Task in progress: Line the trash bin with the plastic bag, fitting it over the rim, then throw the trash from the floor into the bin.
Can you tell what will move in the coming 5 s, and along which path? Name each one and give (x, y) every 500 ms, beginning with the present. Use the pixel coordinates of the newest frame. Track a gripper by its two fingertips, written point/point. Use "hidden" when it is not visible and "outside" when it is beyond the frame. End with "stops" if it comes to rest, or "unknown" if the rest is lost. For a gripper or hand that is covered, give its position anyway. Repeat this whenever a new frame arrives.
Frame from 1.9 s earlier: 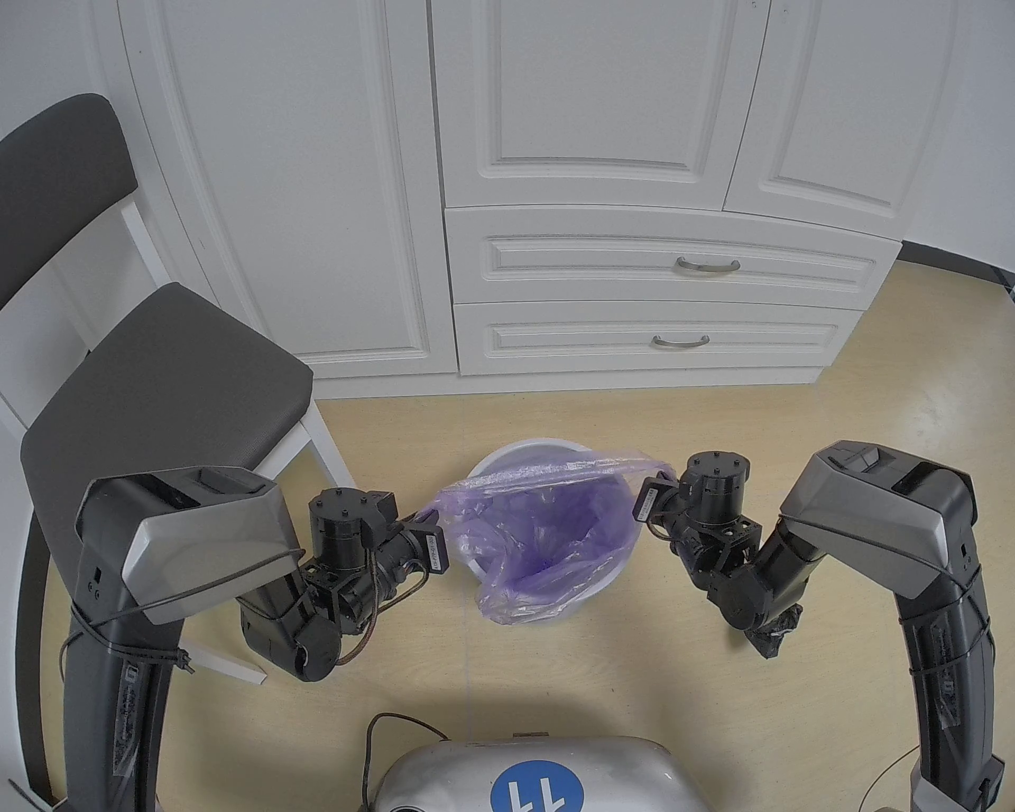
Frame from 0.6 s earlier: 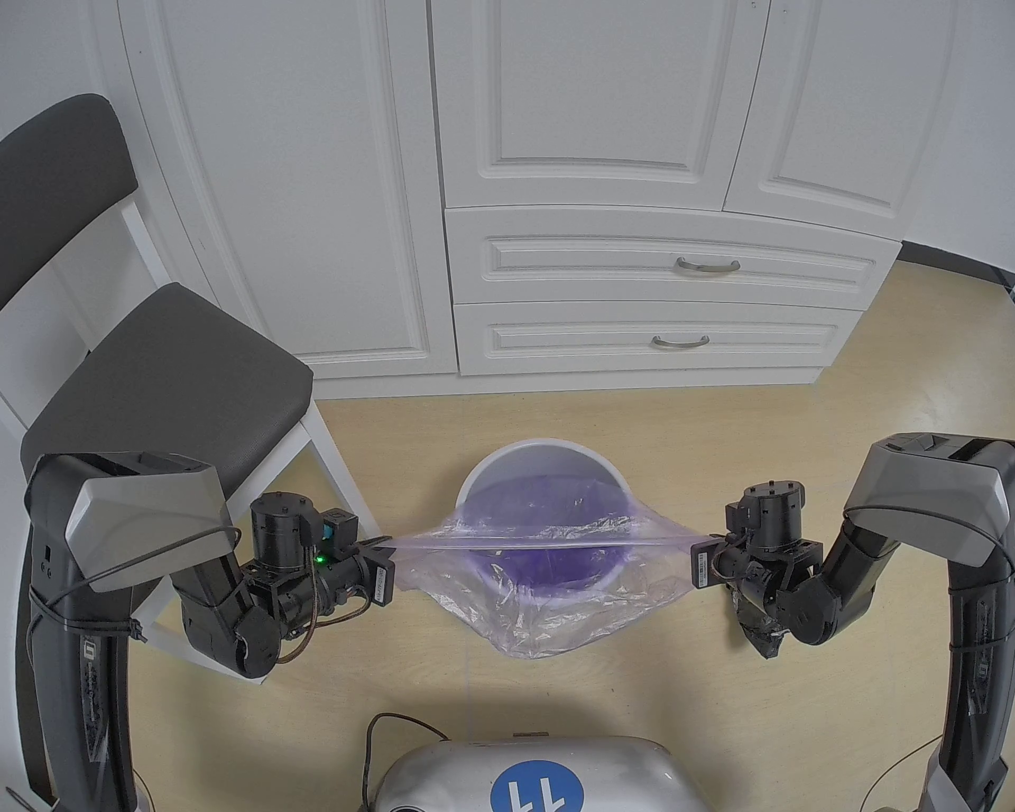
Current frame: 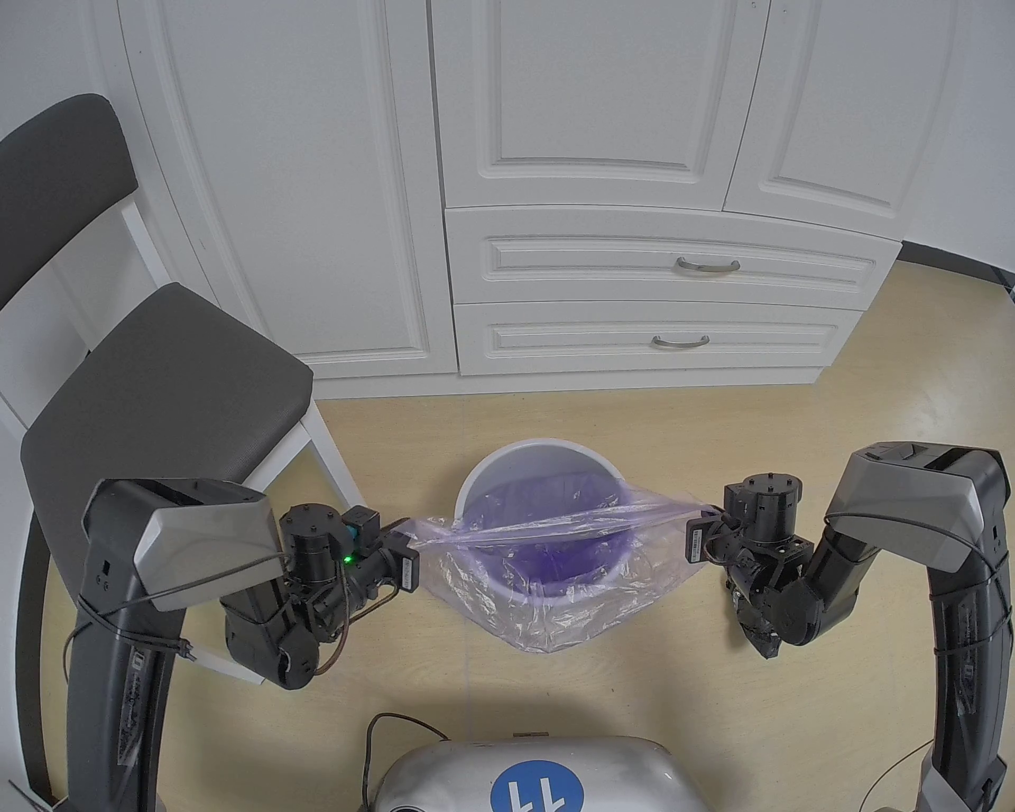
purple plastic bag: (547, 558) (558, 555) (553, 549) (546, 552) (538, 546) (546, 552) (550, 531) (549, 526) (545, 514) stops
robot's left gripper: (409, 524)/(413, 526) (437, 493)/(440, 494) (427, 471)/(431, 472) (384, 472)/(454, 483) (363, 459)/(438, 469) (376, 478)/(451, 490) (405, 533)/(472, 566) (396, 538)/(458, 585) (398, 535)/(462, 580) (406, 511)/(481, 537) (419, 482)/(497, 486)
robot's right gripper: (706, 510)/(709, 510) (695, 520)/(729, 513) (670, 568)/(729, 535) (588, 549)/(653, 495) (583, 559)/(637, 502) (603, 498)/(606, 496) (598, 414)/(601, 413) (584, 411)/(588, 412) (553, 367)/(607, 375) (550, 421)/(615, 411) (635, 484)/(693, 461)

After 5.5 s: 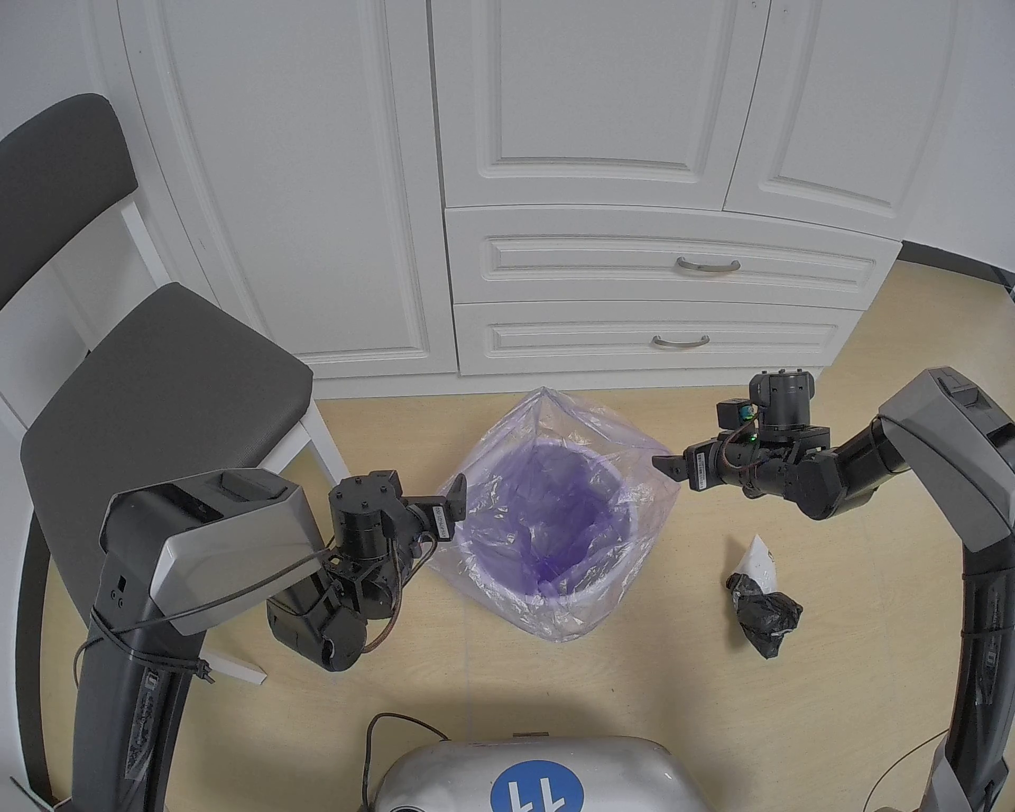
robot's left gripper: (387, 482)/(459, 479) (369, 472)/(439, 465) (359, 467)/(427, 456) (364, 455)/(435, 445) (403, 496)/(477, 500) (380, 491)/(447, 488) (366, 477)/(431, 468) (362, 484)/(426, 475) (360, 512)/(424, 506) (360, 516)/(424, 511) (355, 515)/(422, 515)
robot's right gripper: (657, 459)/(713, 442) (651, 432)/(708, 427) (641, 428)/(698, 427) (651, 477)/(706, 469) (642, 453)/(699, 447) (632, 450)/(691, 443) (629, 433)/(687, 429) (623, 475)/(679, 470) (623, 477)/(679, 472) (620, 488)/(675, 483) (630, 478)/(687, 469)

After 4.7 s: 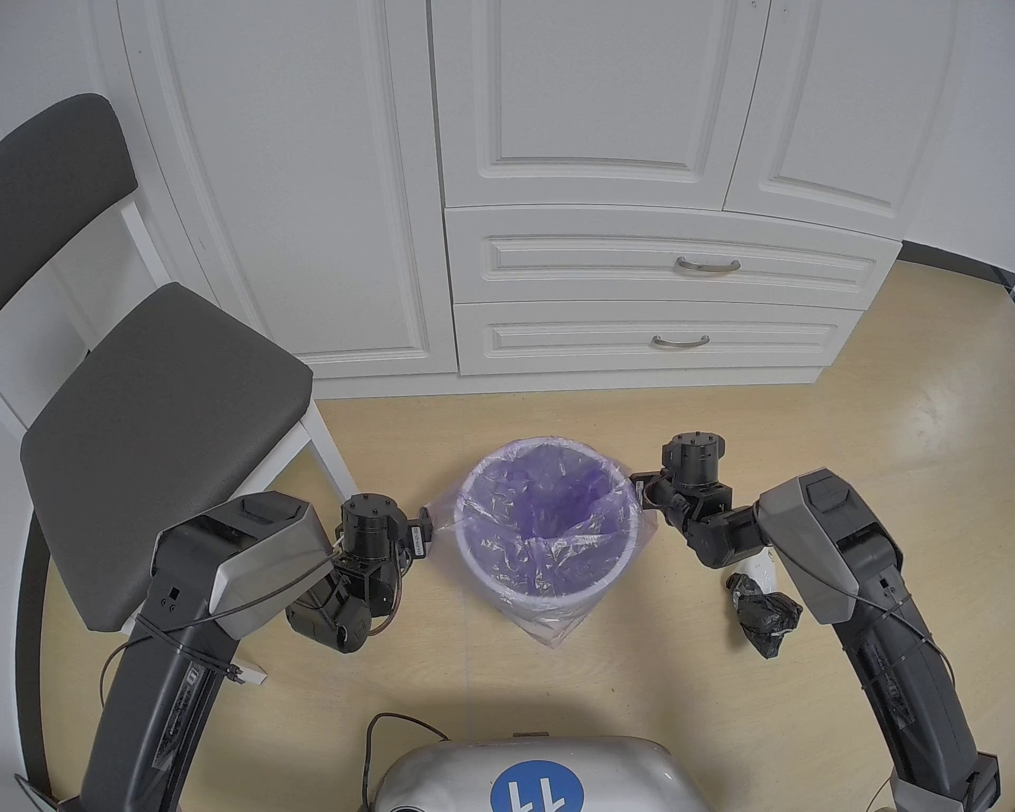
robot's left gripper: (358, 516)/(422, 512) (355, 514)/(426, 519) (354, 498)/(429, 507) (352, 487)/(428, 496) (355, 482)/(432, 491) (355, 482)/(432, 490) (355, 482)/(432, 490) (354, 479)/(432, 489) (352, 517)/(423, 534) (390, 530)/(457, 533) (396, 532)/(462, 534)
robot's right gripper: (621, 473)/(677, 468) (640, 480)/(698, 466) (617, 446)/(621, 445) (558, 479)/(562, 480) (565, 549)/(568, 549) (541, 590)/(545, 589) (533, 519)/(537, 519) (495, 546)/(499, 546) (522, 517)/(525, 517) (542, 519)/(545, 519) (574, 554)/(577, 553)

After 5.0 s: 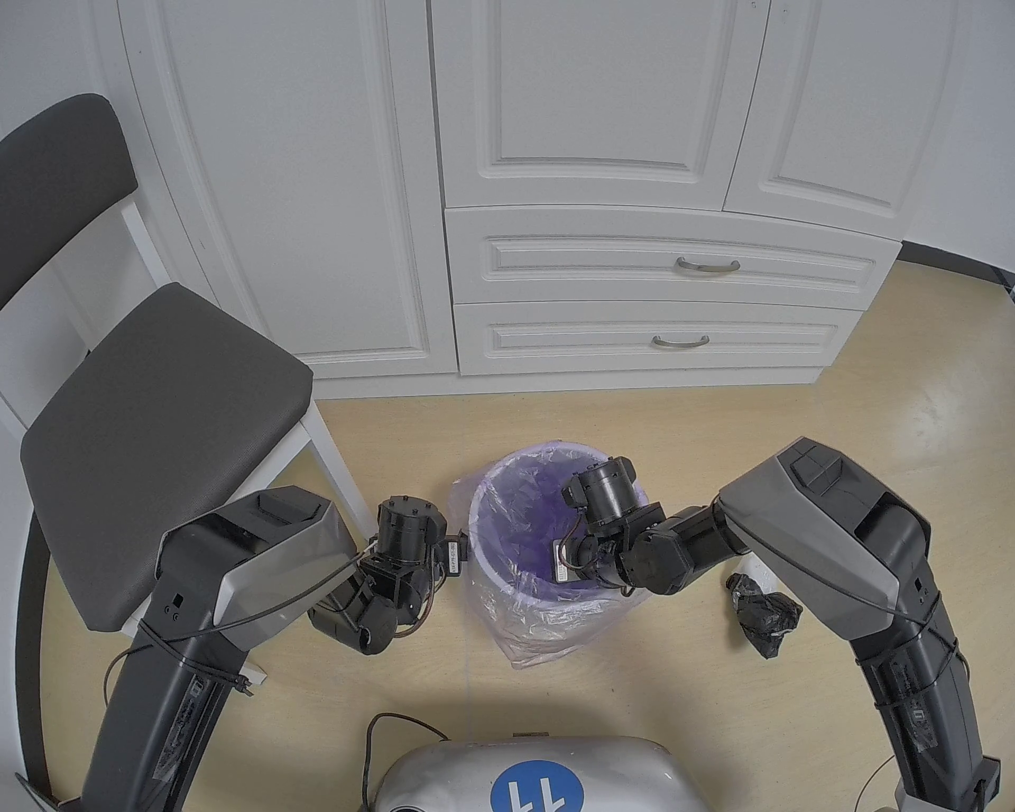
robot's left gripper: (396, 532)/(462, 534) (395, 538)/(463, 540) (369, 534)/(445, 549) (303, 460)/(398, 487) (160, 479)/(247, 517) (54, 424)/(131, 442) (4, 401)/(80, 414) (39, 442)/(125, 485) (8, 436)/(92, 469) outside/(53, 431) outside/(54, 454)
robot's right gripper: (574, 554)/(577, 553) (582, 549)/(586, 548) (632, 554)/(635, 553) (738, 571)/(801, 538) (818, 570)/(876, 546) (780, 589)/(832, 588) (816, 545)/(873, 539) (881, 547)/(941, 507) (790, 510)/(844, 475) (678, 516)/(726, 506) (623, 549)/(671, 544)

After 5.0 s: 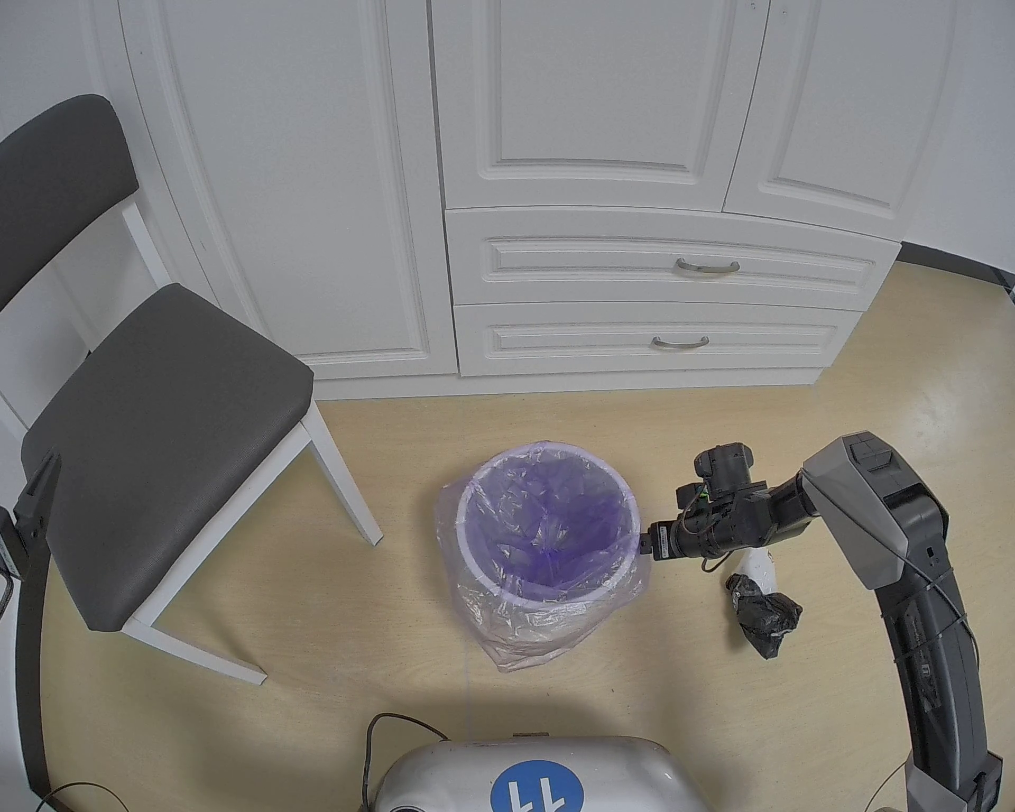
robot's left gripper: outside/(54, 454) outside/(70, 445) (44, 431)/(128, 480) (274, 513)/(363, 572) (370, 574)/(443, 611) (374, 542)/(440, 554) (387, 527)/(447, 527) (402, 520)/(461, 519) (405, 514)/(462, 516) (401, 537)/(458, 542) (356, 550)/(407, 577)
robot's right gripper: (623, 549)/(671, 544) (616, 553)/(665, 547) (617, 544)/(664, 549) (634, 507)/(672, 527) (641, 473)/(673, 500) (635, 462)/(666, 488) (622, 467)/(654, 492) (618, 476)/(653, 498) (614, 489)/(652, 506) stops

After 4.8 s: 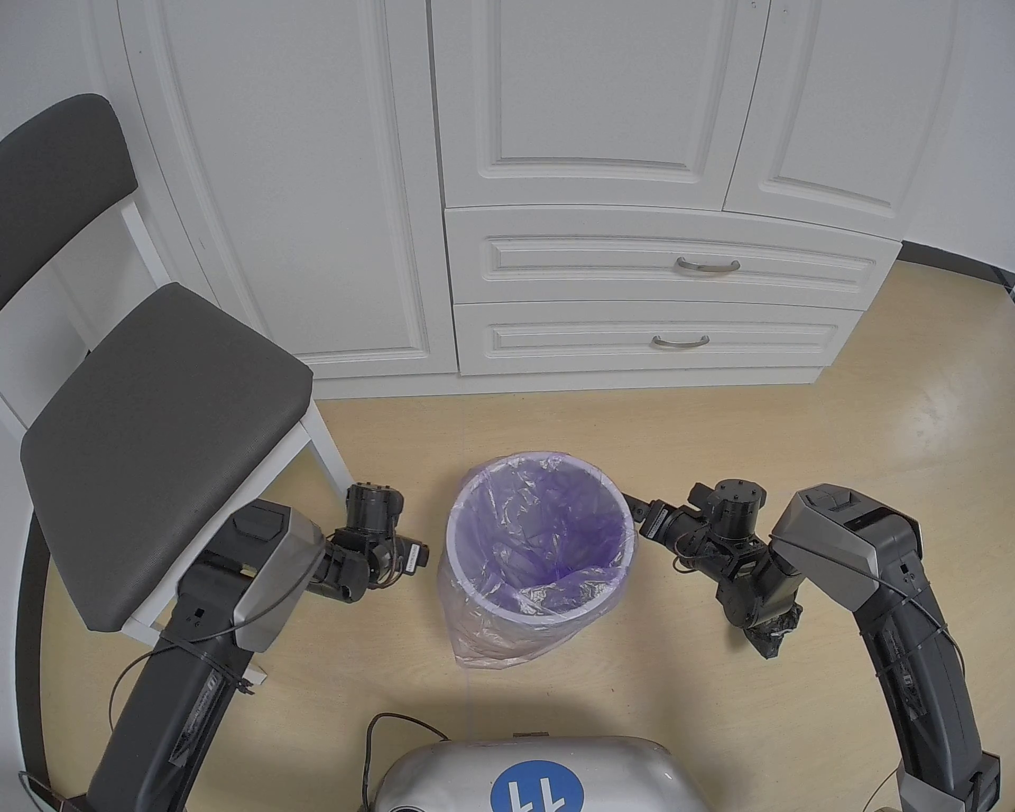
robot's left gripper: (368, 532)/(423, 548) (383, 535)/(421, 578) (419, 520)/(451, 571) (410, 522)/(439, 574) (384, 529)/(415, 583) (428, 555)/(456, 613) (456, 560)/(472, 593) (450, 535)/(452, 537) (448, 535)/(450, 537) (457, 541)/(458, 544) (455, 523)/(480, 560)

